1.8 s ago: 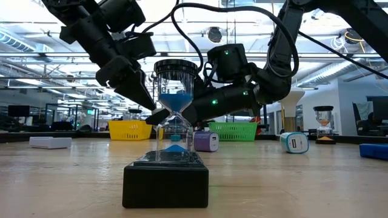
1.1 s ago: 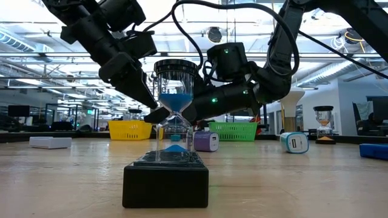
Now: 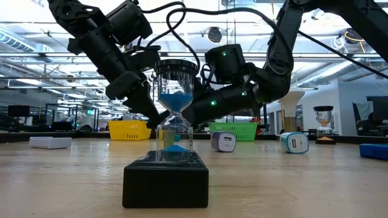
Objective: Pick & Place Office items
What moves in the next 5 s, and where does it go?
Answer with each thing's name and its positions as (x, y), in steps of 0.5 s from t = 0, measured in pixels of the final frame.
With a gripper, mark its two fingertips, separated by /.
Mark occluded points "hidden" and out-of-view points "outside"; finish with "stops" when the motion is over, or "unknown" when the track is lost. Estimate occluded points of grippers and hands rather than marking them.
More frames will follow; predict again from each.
small pale green block: (169, 139) (169, 139) (169, 139) (169, 139) (169, 139) (172, 138) (167, 138) (162, 139) (161, 139) (161, 139) (154, 112)
robot's left gripper: (161, 121)/(161, 121) (159, 99)/(159, 99) (136, 73)/(136, 71) (151, 93)/(155, 89) (160, 118)/(171, 118) (162, 129)/(172, 130) (165, 132)/(173, 133) (166, 119)/(170, 118) (167, 132)/(163, 137) (167, 135)/(164, 139) (162, 126)/(158, 128)
robot's right gripper: (148, 123)/(154, 124) (155, 118)/(162, 120) (202, 80)/(204, 80) (243, 68)/(243, 68) stops

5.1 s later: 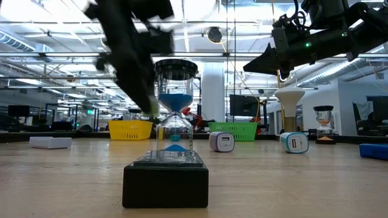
robot's left gripper: (154, 113)/(149, 114) outside outside outside outside outside outside outside outside outside outside

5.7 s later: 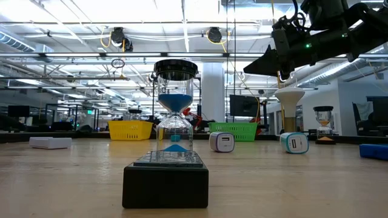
blue sand hourglass: (175, 113) (175, 113) (175, 113) (175, 113) (161, 95) (147, 78) (127, 97) (112, 118) (107, 122) stops
robot's left gripper: outside (111, 21)/(108, 19) (145, 52)/(136, 37) (186, 73)/(181, 53) (196, 96)/(197, 85) (180, 59)/(185, 54) (126, 90)/(134, 89) (121, 106)/(129, 106) (113, 113)/(122, 114) (116, 91)/(127, 93) (114, 105)/(114, 105)

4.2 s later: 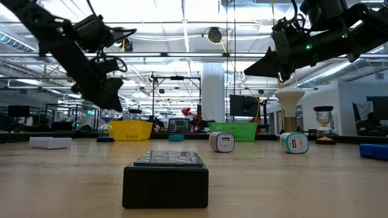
robot's left gripper: (112, 109)/(123, 111) (113, 85)/(121, 88) (116, 111)/(116, 111) (127, 120)/(127, 120) (135, 119)/(135, 119) (136, 120)/(136, 120) (134, 119)/(135, 118) (117, 95)/(117, 95) (103, 92)/(108, 89) (106, 102)/(116, 100) (102, 104)/(111, 105)

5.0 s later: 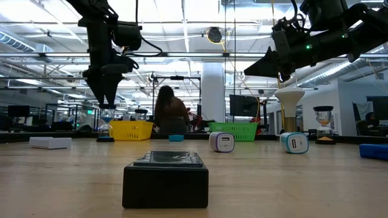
blue sand hourglass: (107, 123) (107, 123) (105, 122) (125, 87) (125, 102) (129, 112) (126, 116) (127, 119) stops
robot's left gripper: (102, 104)/(111, 105) (101, 113)/(108, 114) (103, 113)/(109, 114) (121, 80)/(129, 79) (122, 94)/(130, 95) (125, 102)/(133, 104) (122, 108)/(130, 109) (123, 110)/(132, 112) stops

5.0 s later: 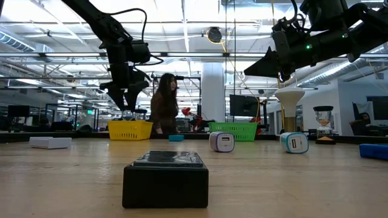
flat blue box: (377, 151) (377, 151) (377, 151) (377, 151) (377, 151) (377, 151) (377, 151) (377, 151) (380, 151) (384, 151) (354, 123)
robot's left gripper: (124, 111)/(133, 112) (121, 109)/(133, 112) (129, 83)/(135, 83) (148, 64)/(148, 63) (144, 64)/(144, 64) (142, 68)/(142, 66) stops
robot's right gripper: (245, 72)/(245, 72) (245, 72)/(245, 72) (245, 72)/(245, 72) (244, 71)/(245, 71) (243, 66)/(243, 66) (250, 84)/(250, 84) (285, 93)/(285, 93) (382, 108)/(383, 108) (386, 137)/outside outside (354, 137)/(358, 136)

